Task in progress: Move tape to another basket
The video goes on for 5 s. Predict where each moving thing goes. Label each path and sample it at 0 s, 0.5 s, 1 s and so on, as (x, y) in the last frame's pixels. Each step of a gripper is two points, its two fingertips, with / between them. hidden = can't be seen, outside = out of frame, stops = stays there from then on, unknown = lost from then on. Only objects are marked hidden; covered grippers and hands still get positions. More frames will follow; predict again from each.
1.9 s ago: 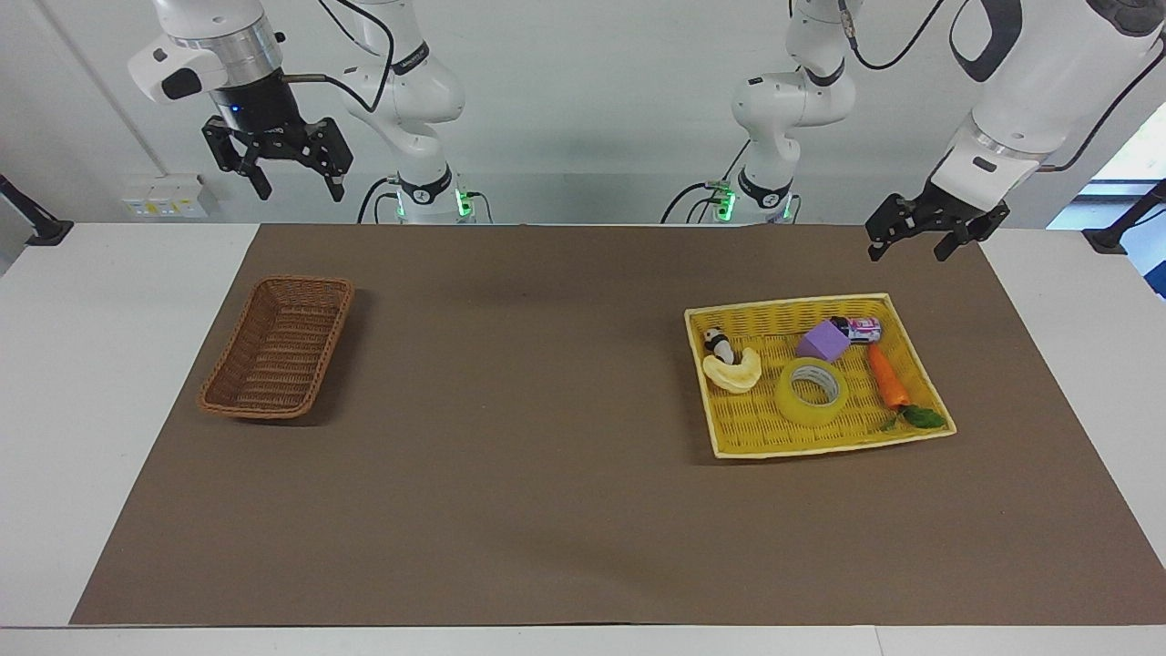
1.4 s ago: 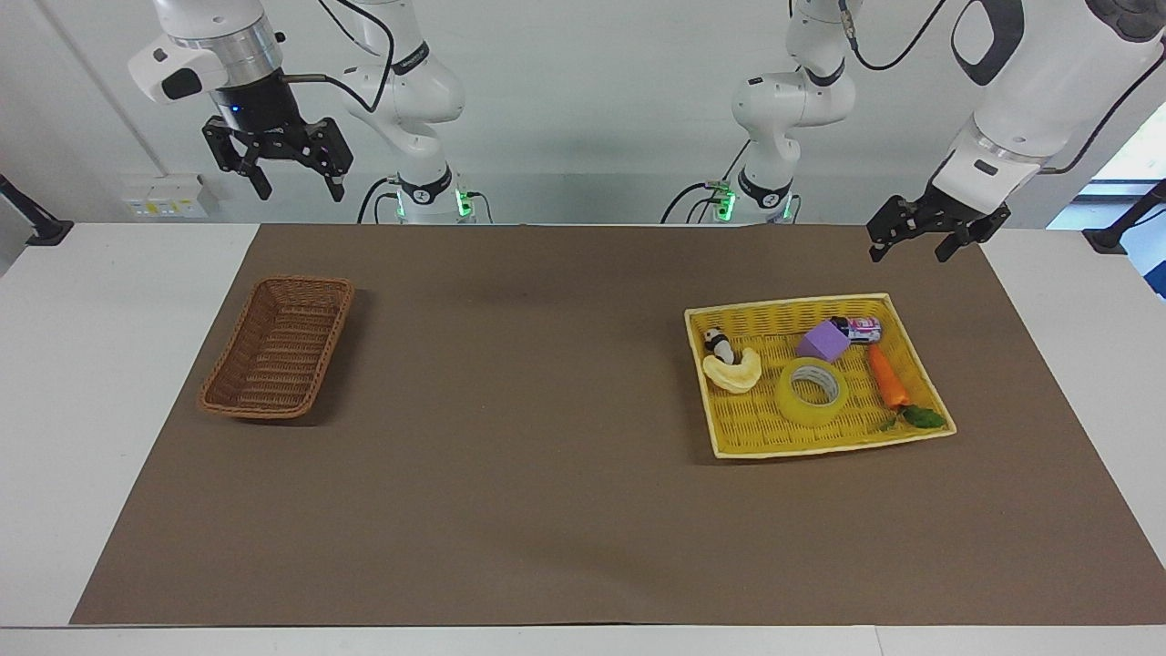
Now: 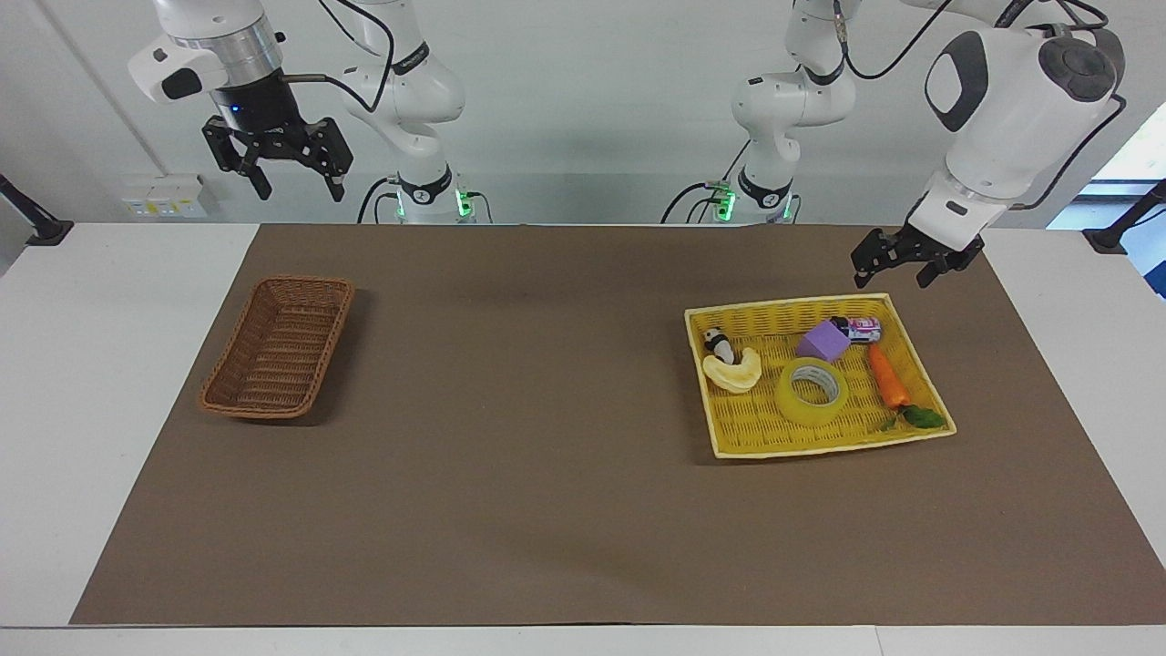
yellow tape roll: (813, 392) (813, 392) (813, 392) (813, 392) (813, 389) (823, 384) (833, 380) (822, 379) (749, 371) (655, 349) (585, 320)
robot's left gripper: (861, 286)/(919, 285) (850, 330)/(903, 328) (832, 379)/(877, 377) (830, 395)/(859, 393) (830, 392)/(840, 391) (842, 388)/(853, 387) (854, 382)/(865, 381) (850, 382)/(861, 380) (764, 374)/(775, 371) (665, 347)/(676, 343) (595, 312)/(606, 309)
robot's right gripper: (269, 195)/(336, 197) (269, 195)/(336, 197) (269, 195)/(336, 197) (269, 195)/(336, 197) (269, 195)/(336, 197) (269, 195)/(336, 197) (269, 195)/(336, 197) (269, 195)/(336, 197) (264, 194)/(332, 197) (259, 200)/(324, 204) (332, 274)/(385, 272)

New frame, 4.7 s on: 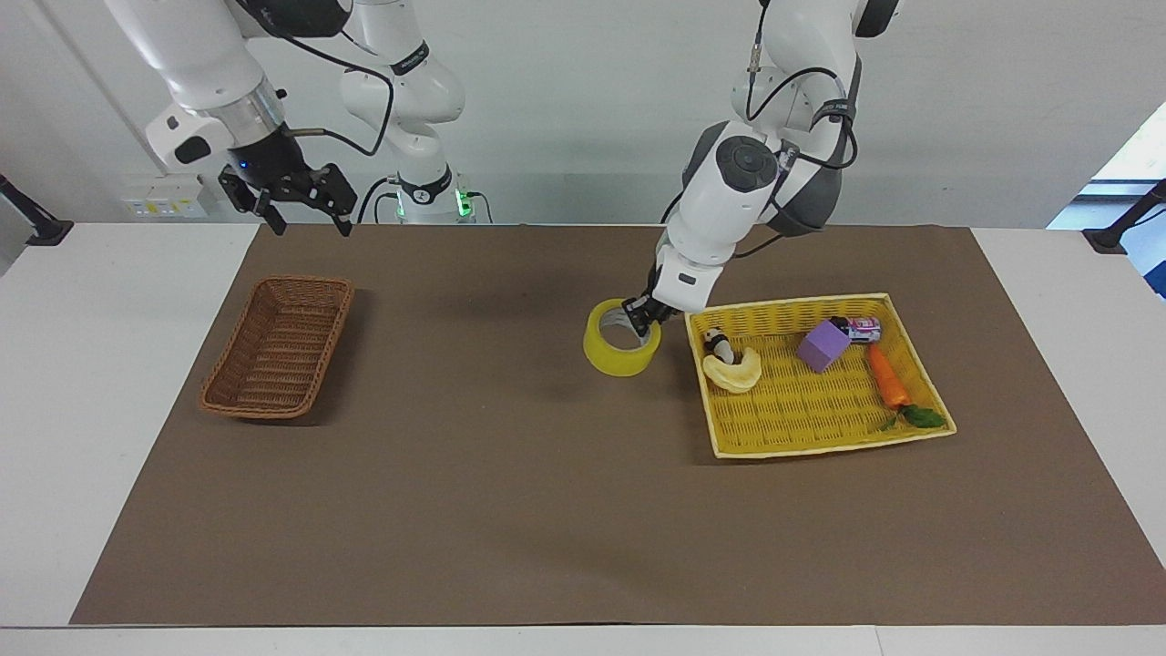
yellow tape roll: (621, 337) (563, 310) (535, 293) (519, 281) (512, 275) (508, 269) (485, 261) (484, 262) (479, 264) (473, 267) (349, 329)
robot's left gripper: (633, 332)/(643, 328) (579, 310)/(590, 307) (551, 296)/(562, 296) (535, 284)/(546, 284) (528, 279)/(539, 280) (521, 271)/(531, 272) (502, 267)/(513, 268) (497, 267)/(510, 269) (495, 264)/(540, 268) (594, 290)/(639, 288) (720, 327)/(767, 325)
robot's right gripper: (285, 232)/(346, 233) (359, 284)/(407, 281) (429, 308)/(471, 303) (442, 301)/(484, 287) (441, 286)/(480, 267) (448, 282)/(486, 264) (453, 279)/(490, 262) (470, 274)/(477, 272) (468, 275)/(468, 275) (431, 294)/(431, 294) (337, 336)/(337, 336)

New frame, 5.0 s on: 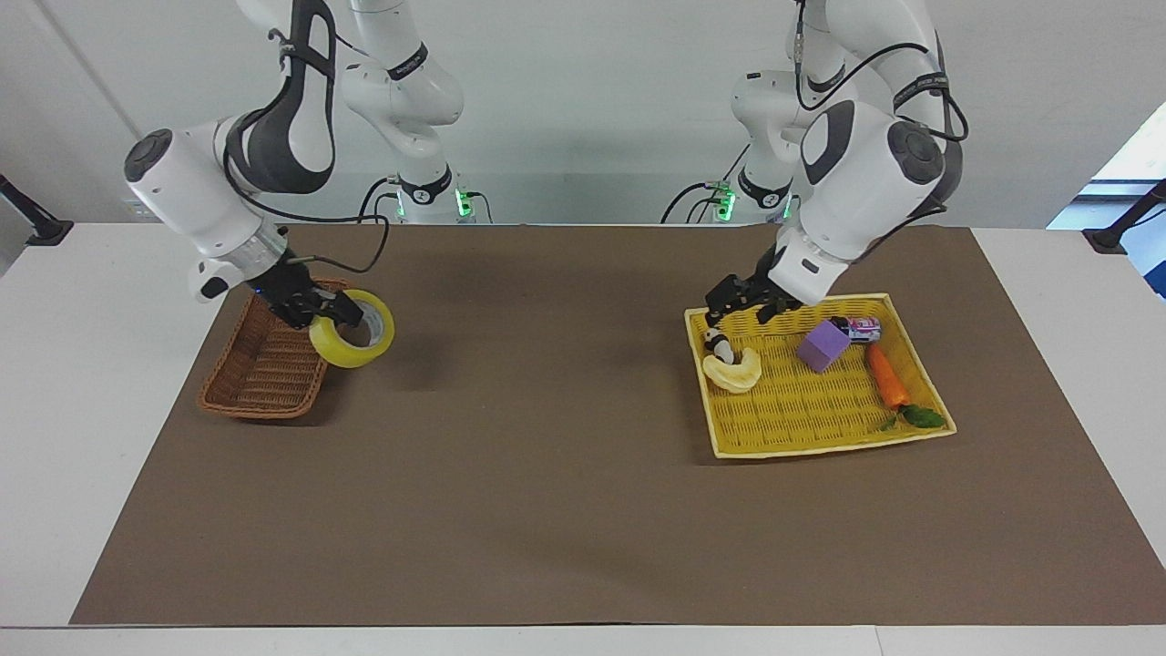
yellow tape roll: (352, 328) (279, 348) (282, 350) (282, 350) (272, 360) stops
robot's left gripper: (715, 326)/(762, 324) (814, 322)/(867, 317) (880, 279)/(940, 277) (889, 263)/(951, 259) (888, 263)/(950, 259) (893, 249)/(956, 246) stops
robot's right gripper: (342, 335)/(342, 335) (269, 354)/(269, 354) (275, 355)/(275, 355) (269, 360)/(285, 358) (234, 360)/(277, 355) (229, 354)/(281, 346) (293, 327)/(346, 332) (335, 291)/(391, 300) (270, 208)/(332, 219) (257, 203)/(321, 210) (260, 203)/(324, 210)

